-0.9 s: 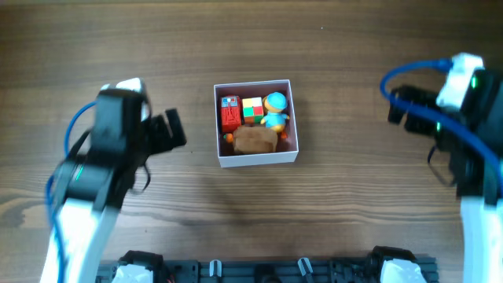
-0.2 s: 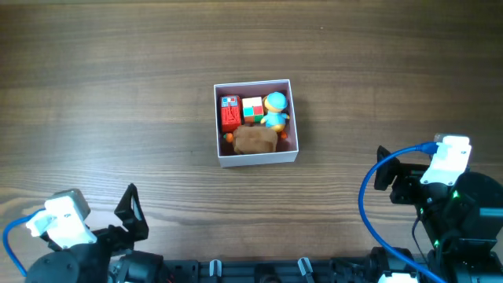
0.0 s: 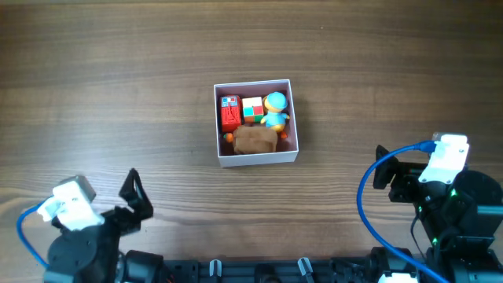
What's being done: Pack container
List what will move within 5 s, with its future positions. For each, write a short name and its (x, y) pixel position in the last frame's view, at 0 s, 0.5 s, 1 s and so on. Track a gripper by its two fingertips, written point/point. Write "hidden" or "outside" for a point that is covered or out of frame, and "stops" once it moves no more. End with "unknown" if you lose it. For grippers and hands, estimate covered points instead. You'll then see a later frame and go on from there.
robot's left gripper: (88, 185)/(135, 169) (110, 148)/(153, 135) (119, 142)/(164, 136) (121, 157)/(165, 152) (121, 163)/(166, 158) (121, 163)/(166, 159) (121, 163)/(166, 159) (121, 163)/(166, 159) (121, 163)/(166, 159) (113, 169)/(157, 162) (136, 146)/(178, 150)
robot's right gripper: (380, 147)/(428, 151) (374, 139)/(420, 142) (376, 138)/(422, 143) (375, 139)/(421, 143) (380, 138)/(427, 143) (354, 140)/(399, 131) (347, 146)/(389, 138) (345, 149)/(386, 142) stops

